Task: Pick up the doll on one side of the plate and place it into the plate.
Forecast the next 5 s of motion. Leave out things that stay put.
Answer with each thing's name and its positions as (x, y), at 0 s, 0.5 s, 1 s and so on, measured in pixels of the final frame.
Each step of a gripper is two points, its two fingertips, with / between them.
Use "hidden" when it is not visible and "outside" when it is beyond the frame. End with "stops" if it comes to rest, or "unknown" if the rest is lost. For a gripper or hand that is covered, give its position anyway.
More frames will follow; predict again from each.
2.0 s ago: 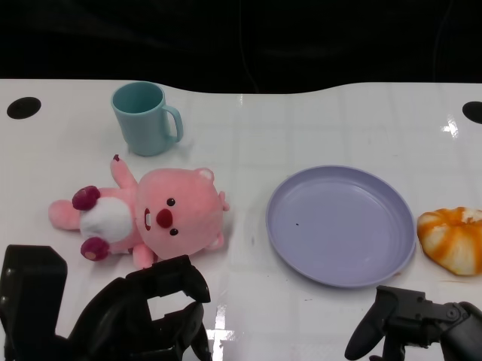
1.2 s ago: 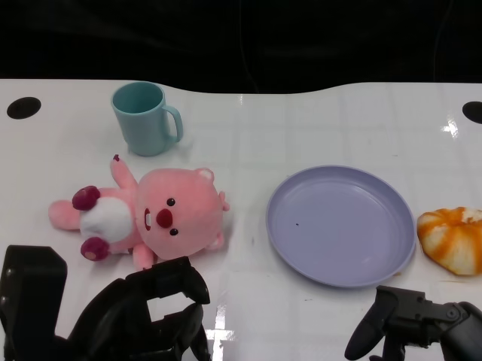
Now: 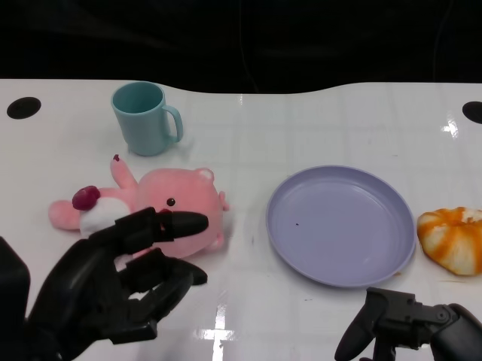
pink plush doll: (148, 214) (148, 214) (148, 214) (148, 214) (148, 212) (148, 209) (150, 209) (153, 213) (168, 202) (211, 185) (283, 175)
left gripper: (191, 276)/(207, 222) (166, 261)/(184, 193) (141, 246)/(161, 165) (121, 236)/(141, 146) (123, 241)/(137, 167) (125, 237)/(137, 187) (127, 234)/(136, 193) (129, 239)/(138, 194) (147, 230)/(150, 174) (186, 215)/(194, 151) (255, 205)/(269, 139)
right gripper: (363, 359)/(338, 359) (363, 359)/(339, 358) (364, 359)/(340, 357) (364, 359)/(340, 357) (364, 359)/(341, 359) (365, 359)/(341, 359) (365, 359)/(340, 359) (364, 359)/(339, 359) (363, 359)/(339, 359) (361, 359)/(337, 359) (353, 359)/(328, 359)

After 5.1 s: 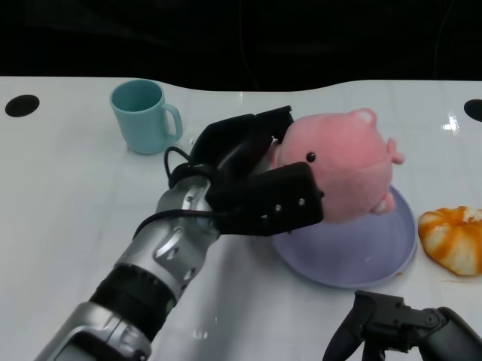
pink plush doll: (298, 174) (331, 172) (352, 192) (338, 201) stops
left gripper: (270, 203)/(285, 137) (300, 203)/(310, 138) (325, 217)/(339, 146) (312, 209)/(343, 136) (301, 202)/(337, 114) (285, 218)/(306, 125) (251, 230)/(274, 175) (216, 250)/(238, 239) (201, 277)/(210, 279) (197, 296)/(195, 299) (196, 299)/(194, 301)
right gripper: (352, 359)/(326, 359) (349, 359)/(324, 359) (349, 359)/(324, 359) (350, 359)/(325, 359) (355, 359)/(330, 359) (359, 359)/(333, 359) (361, 359)/(336, 359) (361, 359)/(336, 359) (363, 359)/(337, 359) (366, 359)/(341, 359) (370, 359)/(346, 359)

